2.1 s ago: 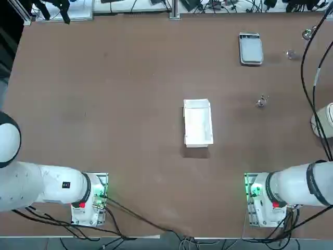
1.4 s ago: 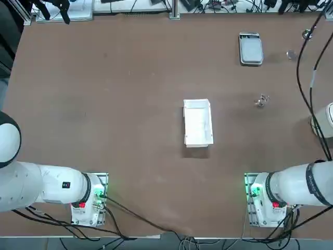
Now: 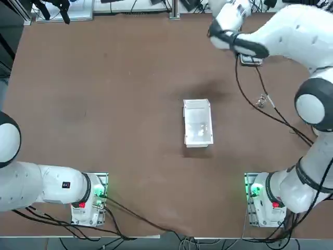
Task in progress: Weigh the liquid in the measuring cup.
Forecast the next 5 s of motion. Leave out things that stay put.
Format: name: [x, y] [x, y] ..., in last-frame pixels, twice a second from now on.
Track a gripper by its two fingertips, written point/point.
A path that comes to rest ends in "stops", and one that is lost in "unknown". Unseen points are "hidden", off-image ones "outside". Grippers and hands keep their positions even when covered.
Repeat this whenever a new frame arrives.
small clear measuring cup: [262, 101] [262, 101] [262, 101] [262, 101] [262, 101] [262, 101] [262, 101] [262, 101] [262, 101] [261, 93] [261, 87]
right gripper: [235, 45]/[250, 42] [238, 54]/[251, 47] [242, 69]/[253, 60] [247, 85]/[257, 74] [251, 94]/[259, 83] [254, 100]/[261, 89] [257, 106]/[263, 94] [260, 107]/[265, 96] [261, 105]/[265, 97] [261, 97]/[264, 91] [260, 74]/[263, 68]

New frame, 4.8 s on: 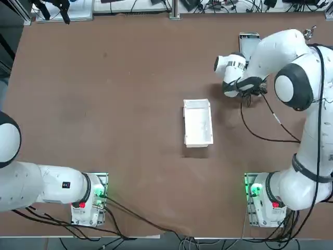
small clear measuring cup: [261, 87] hidden hidden hidden hidden hidden hidden hidden hidden [254, 47] [254, 47]
right gripper: [261, 91]/[263, 84] [259, 58]/[262, 53] [255, 42]/[260, 39] [252, 43]/[258, 41] [251, 46]/[257, 44] [250, 49]/[258, 46] [248, 48]/[260, 44] [246, 42]/[260, 39] [250, 35]/[266, 32] [257, 28]/[274, 26] [268, 20]/[287, 20]

